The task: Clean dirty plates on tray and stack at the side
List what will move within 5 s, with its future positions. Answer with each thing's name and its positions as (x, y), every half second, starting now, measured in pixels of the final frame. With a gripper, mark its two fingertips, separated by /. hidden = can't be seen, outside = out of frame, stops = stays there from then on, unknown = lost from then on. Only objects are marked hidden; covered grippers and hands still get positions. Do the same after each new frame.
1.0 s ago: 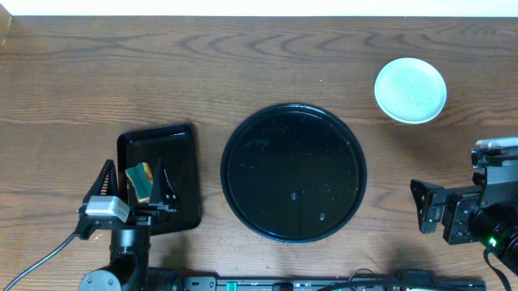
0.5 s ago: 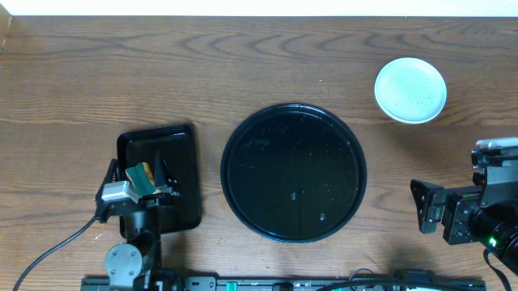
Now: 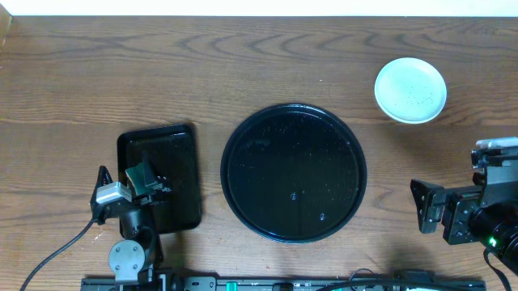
robot's left gripper: (106, 167)/(143, 153) (112, 178)/(148, 162) (134, 169)/(173, 165) stops
robot's right gripper: (411, 181)/(469, 176) (411, 181)/(469, 176) (411, 181)/(469, 176) (411, 181)/(469, 176) (411, 181)/(469, 176) (412, 181)/(470, 176) (424, 170)/(497, 148) (373, 192)/(429, 166) (368, 169)/(417, 154) (359, 171)/(404, 158) (365, 171)/(410, 161)

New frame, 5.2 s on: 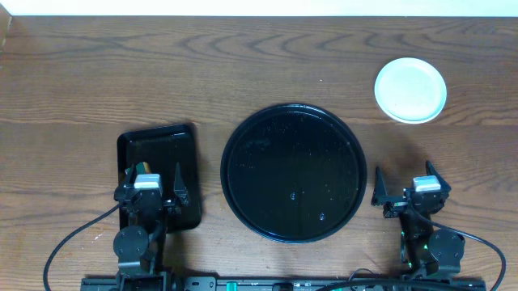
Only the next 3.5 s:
robot's right gripper: (376, 167)/(422, 162) (379, 166)/(425, 163) (387, 164)/(433, 166) stops

